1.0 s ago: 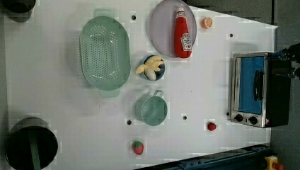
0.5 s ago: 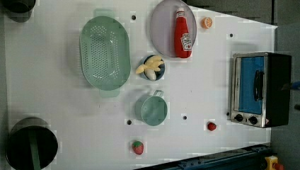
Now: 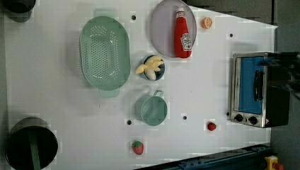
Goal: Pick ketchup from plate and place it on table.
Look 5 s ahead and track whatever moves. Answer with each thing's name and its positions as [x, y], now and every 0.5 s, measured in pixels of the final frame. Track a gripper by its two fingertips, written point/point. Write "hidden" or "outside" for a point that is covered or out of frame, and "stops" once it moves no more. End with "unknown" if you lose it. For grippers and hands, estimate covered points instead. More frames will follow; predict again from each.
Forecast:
red ketchup bottle: [182, 36] [182, 36] [182, 36] [182, 36] [182, 36] [183, 35] [186, 34] [212, 36] [257, 39] [250, 81] [221, 94]
black robot gripper: [261, 63]/[271, 85] [210, 59]/[223, 74] [190, 54]/[204, 63] [181, 48]/[195, 53] [172, 42]/[187, 43] [171, 38]/[183, 39] [175, 37]/[186, 38] [200, 38]/[211, 40] [242, 39]/[253, 41] [237, 80]/[248, 81] [209, 94]/[220, 94]

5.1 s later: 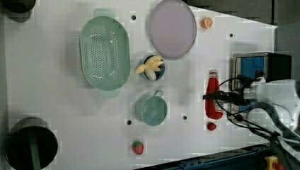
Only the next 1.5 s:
red ketchup bottle: [214, 97] [197, 95] stops
black robot gripper: [203, 97]/[213, 97] [195, 92]/[207, 96] [219, 82]/[232, 93] [265, 81]/[279, 98]

